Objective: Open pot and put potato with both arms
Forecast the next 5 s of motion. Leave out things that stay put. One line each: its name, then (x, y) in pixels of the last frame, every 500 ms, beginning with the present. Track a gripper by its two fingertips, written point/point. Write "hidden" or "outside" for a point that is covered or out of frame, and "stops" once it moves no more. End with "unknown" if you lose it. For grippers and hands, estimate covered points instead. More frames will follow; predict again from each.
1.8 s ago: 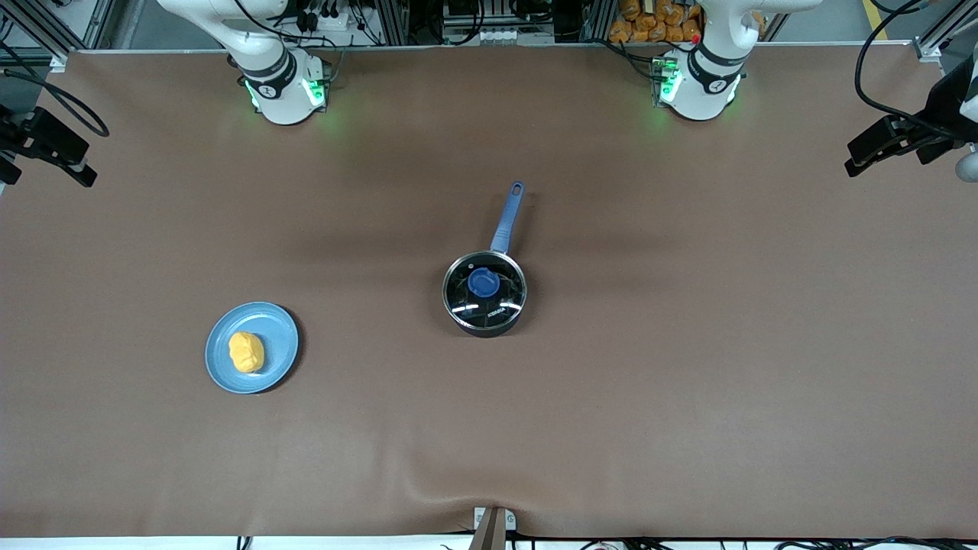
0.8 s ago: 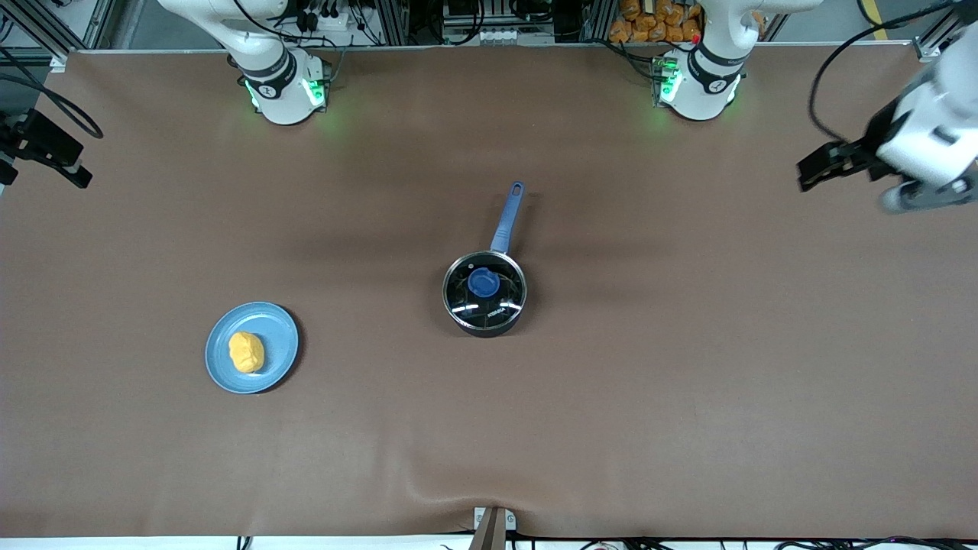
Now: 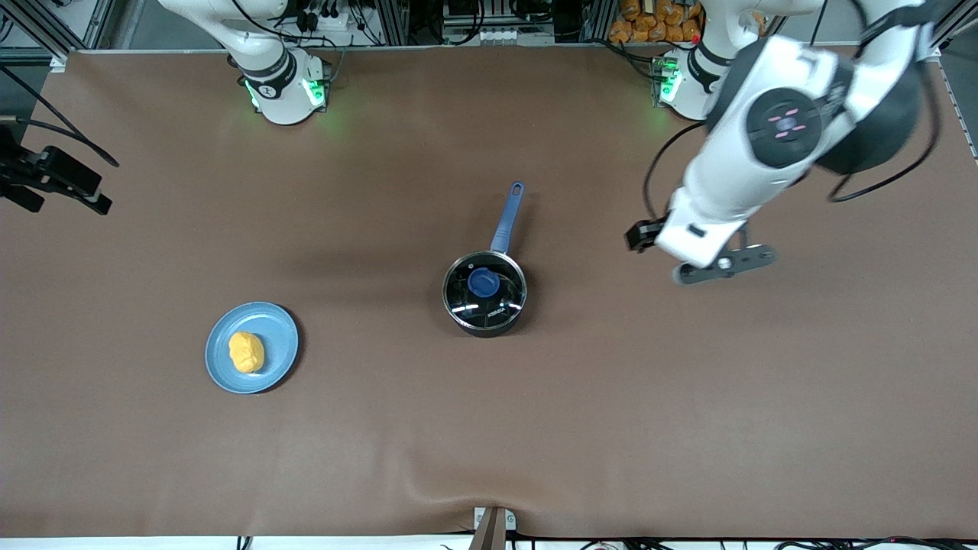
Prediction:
glass lid with blue knob: (484, 290) (484, 290) (484, 290) (484, 290) (484, 290) (484, 290) (484, 290) (484, 290) (485, 290) (495, 299) (533, 296)
robot's left gripper: (639, 248)/(692, 235) (580, 276)/(627, 259) (522, 285)/(566, 265) (485, 295)/(526, 277) (473, 308)/(506, 280) (470, 308)/(499, 277) (472, 298)/(498, 266) (473, 296)/(497, 266) (476, 294)/(493, 273) (481, 305)/(498, 283) (518, 295)/(539, 272)
robot's right gripper: (45, 207)/(108, 209) (56, 207)/(119, 208) (28, 200)/(96, 197) (18, 195)/(89, 189) (25, 195)/(97, 189) (132, 233)/(193, 221) (173, 301)/(226, 297) (166, 330)/(215, 328) (190, 346)/(234, 341) (219, 349)/(259, 343) (220, 357)/(260, 349)

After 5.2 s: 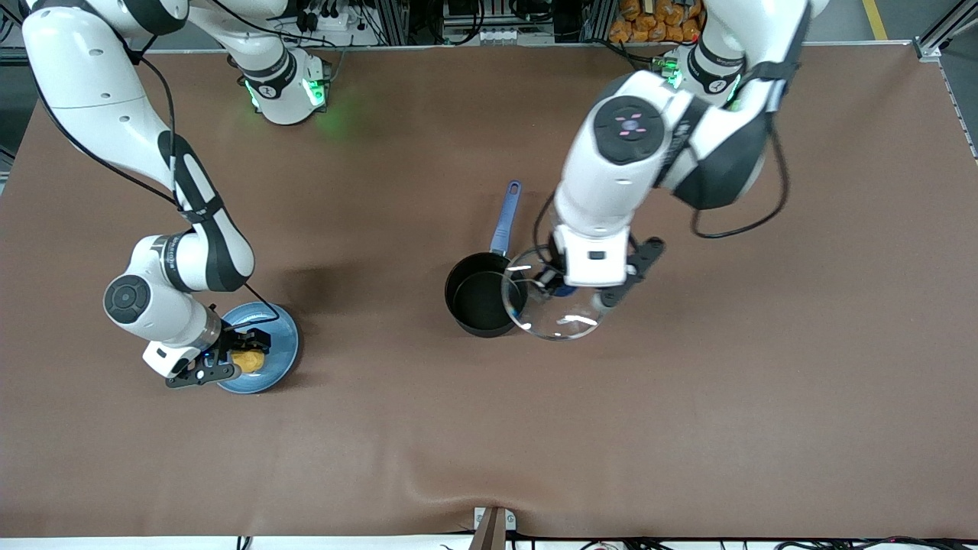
glass lid with blue knob: (553, 292) (631, 278) (706, 266) (730, 263) (747, 271) (757, 275) (752, 278) (742, 286) (728, 294) (719, 298) (715, 298)
yellow potato: (246, 353) (237, 347) (226, 338) (307, 318) (425, 304) hidden (486, 300) stops
robot's left gripper: (546, 296)/(568, 273) (616, 283)/(640, 260) (699, 268)/(726, 248) (721, 266)/(746, 247) (741, 274)/(765, 257) (752, 279)/(775, 263) (748, 281)/(770, 267) (738, 289)/(759, 275) (722, 299)/(742, 286) (715, 301)/(735, 289) (709, 301)/(731, 288)
robot's right gripper: (223, 357)/(263, 350) (232, 354)/(255, 350) (212, 343)/(238, 338) (292, 319)/(320, 319) (415, 313)/(440, 315) (456, 306)/(480, 306) (474, 302)/(497, 300) (477, 306)/(499, 305) (472, 306)/(501, 304) (473, 306)/(509, 303) (379, 271)/(430, 273)

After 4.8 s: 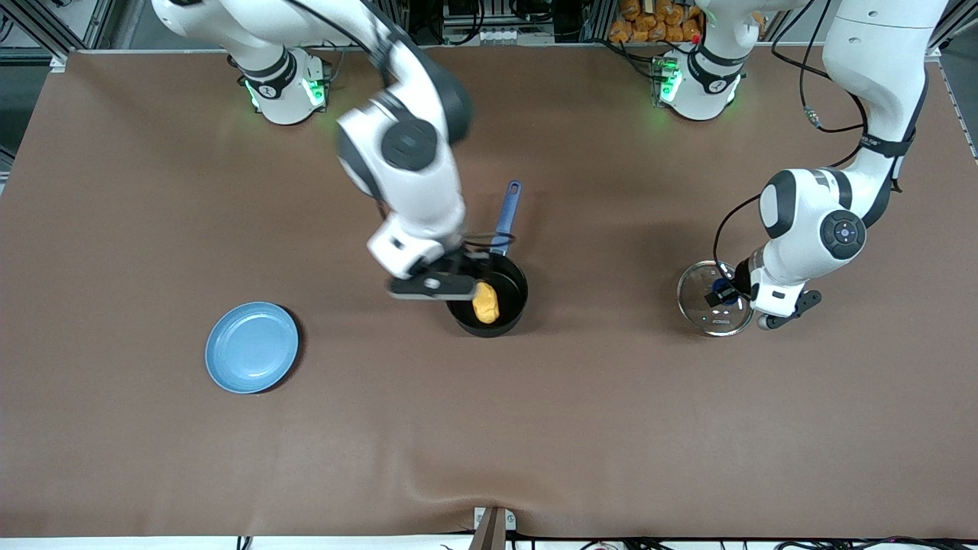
robot's left gripper: (712, 301)/(732, 289) (710, 308)/(741, 289) (752, 291)/(791, 268) (781, 260)/(827, 237) (805, 212)/(862, 201) (811, 195)/(871, 186) (811, 195)/(871, 186) (811, 195)/(871, 186) (809, 196)/(868, 187) (840, 183)/(904, 172) (859, 174)/(925, 162)
robot's right gripper: (429, 285)/(472, 285) (265, 244)/(324, 249) (89, 216)/(157, 214) outside/(72, 208) (2, 211)/(74, 206) outside/(64, 205) outside/(64, 193) outside/(45, 190) outside/(28, 189) stops

